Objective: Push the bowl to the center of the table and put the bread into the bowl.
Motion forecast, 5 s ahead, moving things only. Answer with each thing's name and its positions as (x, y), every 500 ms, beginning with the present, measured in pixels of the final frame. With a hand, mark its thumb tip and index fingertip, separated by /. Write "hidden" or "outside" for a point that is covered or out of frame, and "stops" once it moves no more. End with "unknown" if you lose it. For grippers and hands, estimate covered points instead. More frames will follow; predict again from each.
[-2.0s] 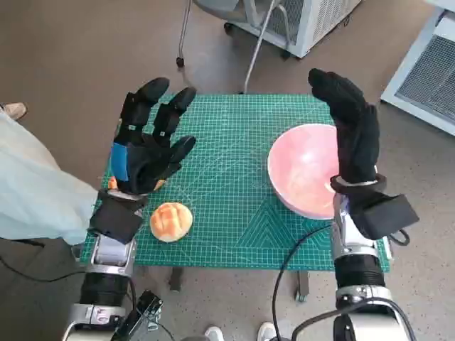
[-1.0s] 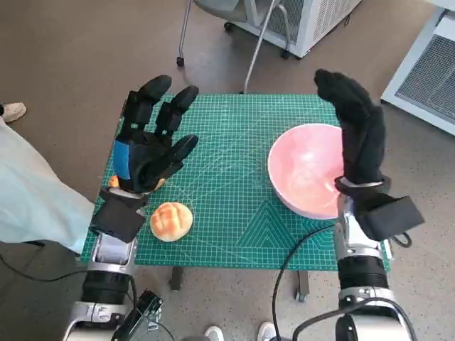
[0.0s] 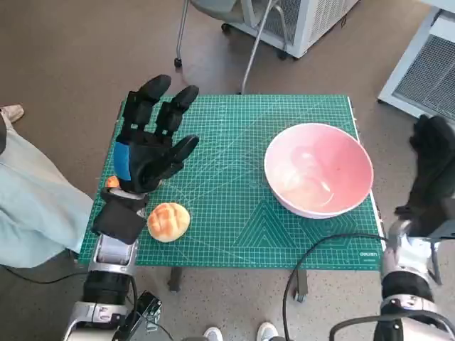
pink bowl: (321, 171) (315, 171) (309, 170) (279, 170) (255, 168) (247, 168) stops
left robot hand: (196, 138)/(196, 88) (191, 139)/(190, 88) (186, 139)/(184, 89) (176, 143)/(172, 94) (167, 143)/(162, 95) (159, 147)/(155, 101) (131, 154)/(131, 109) (90, 163)/(97, 110) (94, 182)/(114, 126) (109, 177)/(122, 118) (135, 179)/(137, 127)
right robot hand: (454, 151)/(435, 119) (427, 152)/(402, 131) (400, 153)/(369, 143) (374, 138)/(343, 129) (350, 125)/(320, 118) (337, 118)/(309, 114) (349, 101)/(315, 92) (355, 88)/(298, 62) (350, 103)/(290, 70) (347, 104)/(286, 70) (349, 107)/(288, 72)

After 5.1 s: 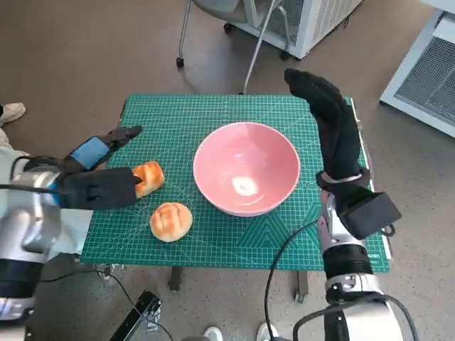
long bread roll: (136, 182) (137, 181) (137, 180) (138, 179) (146, 185) (140, 173) (130, 100) (185, 97) (224, 139) (231, 158) (236, 170)
left robot hand: (140, 180)/(140, 129) (143, 184)/(143, 137) (145, 187)/(146, 145) (148, 191)/(149, 153) (151, 200)/(167, 167) (145, 188)/(160, 155) (135, 122)/(155, 78) (185, 122)/(213, 82) (217, 158)/(250, 131) (223, 174)/(256, 153) (226, 186)/(262, 164)
right robot hand: (349, 107)/(288, 72) (351, 109)/(290, 74) (352, 112)/(292, 76) (353, 114)/(294, 78) (353, 116)/(293, 81) (352, 116)/(293, 82) (352, 116)/(292, 82) (354, 116)/(294, 82) (357, 116)/(296, 81) (363, 119)/(302, 82) (363, 121)/(303, 85)

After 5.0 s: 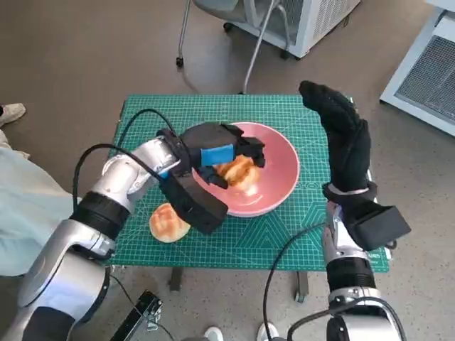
long bread roll: (236, 170) (248, 170) (255, 170) stops
round bread bun: (171, 222) (171, 222) (171, 222) (171, 222) (171, 222) (171, 222) (171, 221) (172, 219) (156, 199) (139, 167) (161, 142)
left robot hand: (226, 186)/(262, 164) (221, 176)/(264, 143) (198, 173)/(245, 130) (154, 192)/(201, 147) (135, 223)/(181, 181) (144, 242)/(187, 201) (159, 247)/(196, 214) (170, 239)/(200, 221) (163, 217)/(185, 205) (152, 185)/(169, 175) (175, 162)/(192, 155)

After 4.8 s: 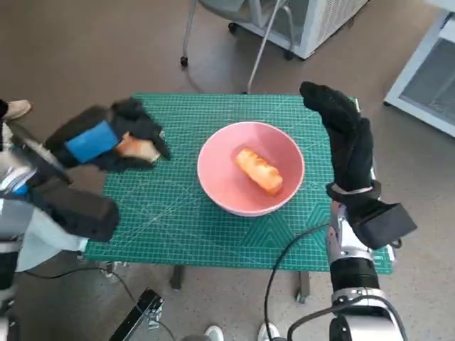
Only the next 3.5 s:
round bread bun: (137, 146) (196, 136) (241, 158) (246, 171) (240, 187) (233, 187) stops
left robot hand: (152, 166)/(169, 157) (208, 156)/(225, 151) (248, 174)/(269, 167) (244, 178)/(284, 166) (261, 176)/(293, 141) (257, 157)/(279, 106) (223, 128)/(232, 73) (196, 119)/(199, 65)
right robot hand: (365, 120)/(304, 85) (365, 120)/(304, 86) (370, 121)/(308, 85) (379, 124)/(317, 86) (382, 122)/(320, 84) (383, 119)/(321, 81) (387, 108)/(323, 68) (388, 98)/(322, 59)

